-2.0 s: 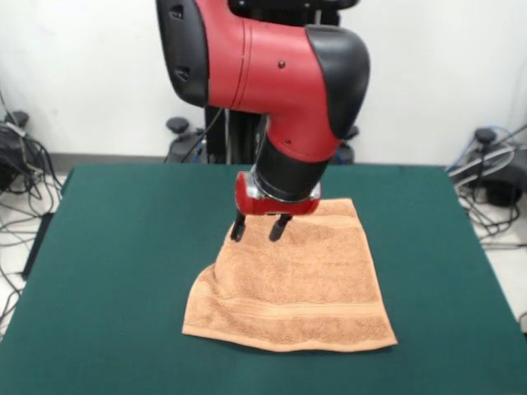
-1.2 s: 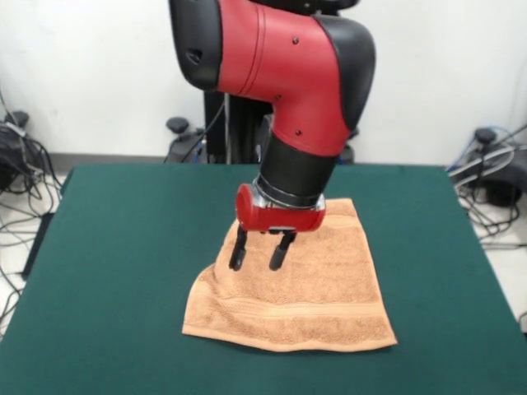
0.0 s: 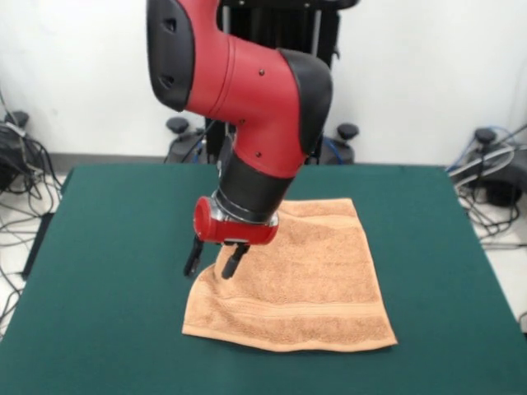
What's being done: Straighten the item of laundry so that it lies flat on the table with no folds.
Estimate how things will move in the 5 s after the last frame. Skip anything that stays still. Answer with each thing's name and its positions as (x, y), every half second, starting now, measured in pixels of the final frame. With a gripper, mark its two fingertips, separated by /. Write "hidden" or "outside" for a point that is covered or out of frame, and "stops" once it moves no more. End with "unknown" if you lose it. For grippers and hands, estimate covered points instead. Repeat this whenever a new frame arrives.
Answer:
gripper: (222, 276)/(195, 276) (224, 281)/(199, 282) (225, 283)/(201, 284) (227, 284)/(202, 284) (230, 283)/(204, 283) (234, 284)/(208, 283) (242, 274)/(217, 273) (247, 270)/(222, 269) (271, 261)/(248, 260) (340, 261)/(317, 257) (328, 298)/(304, 293)

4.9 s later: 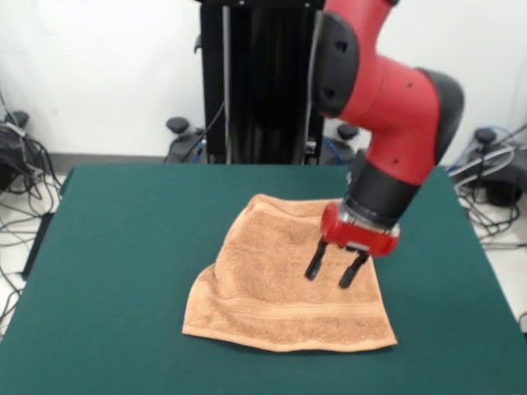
gripper: (341, 282)/(317, 277) (307, 309)/(283, 303) (315, 313)/(291, 306) (326, 306)/(302, 298) (346, 321)/(322, 312) (357, 354)/(334, 340) (358, 357)/(335, 340) (375, 352)/(352, 336) (417, 338)/(393, 322) (406, 347)/(385, 332) (405, 350)/(387, 331)

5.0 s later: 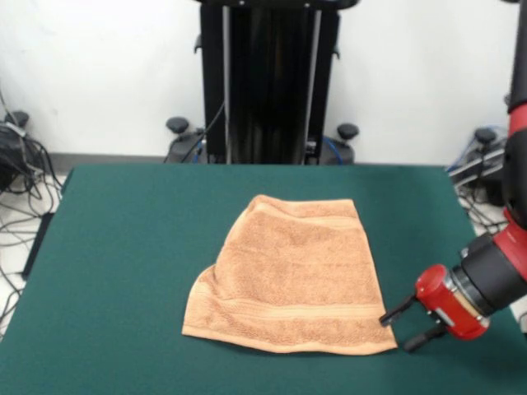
orange towel: (292, 281) (292, 281) (292, 281) (292, 281) (292, 281) (292, 281) (292, 281) (291, 280) (290, 279) (288, 276) (273, 263)
gripper: (405, 350)/(386, 332) (405, 350)/(388, 331) (404, 350)/(387, 331) (396, 348)/(381, 329) (386, 348)/(371, 329) (385, 347)/(370, 329) (384, 348)/(369, 329) (378, 343)/(371, 336) (370, 340)/(370, 340) (377, 332)/(377, 332) (361, 285)/(361, 285)

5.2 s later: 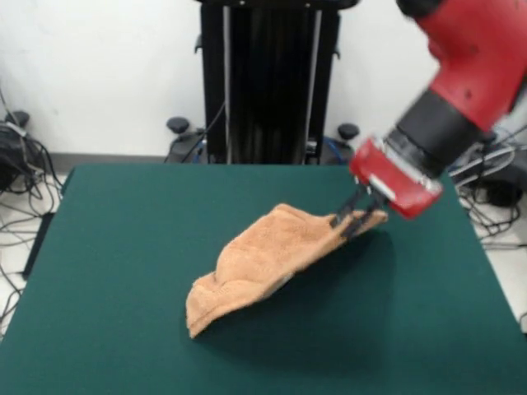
orange towel: (268, 258) (310, 219) (353, 189) (385, 163) (371, 170) (316, 193) (277, 175) (269, 141) (259, 140) (220, 134) (221, 123)
gripper: (337, 231)/(337, 231) (347, 134)/(347, 134) (384, 53)/(384, 53) (422, 12)/(422, 12) (406, 35)/(406, 35) (319, 63)/(319, 63) (285, 42)/(285, 42) outside outside (222, 10)/(222, 10) (211, 13)/(211, 13)

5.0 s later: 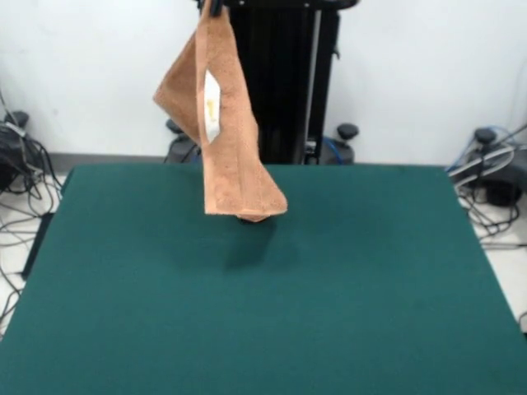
orange towel: (221, 123) (190, 103) (137, 82) (165, 112) (248, 168) (231, 172) (218, 169) (242, 170) (234, 172) (245, 161) (281, 136)
gripper: (211, 13)/(211, 13) outside outside outside (285, 81)/(285, 81) (261, 84)/(261, 84) (233, 64)/(233, 64) (232, 45)/(232, 45) (227, 39)/(227, 39) (231, 27)/(231, 27) (330, 4)/(330, 4)

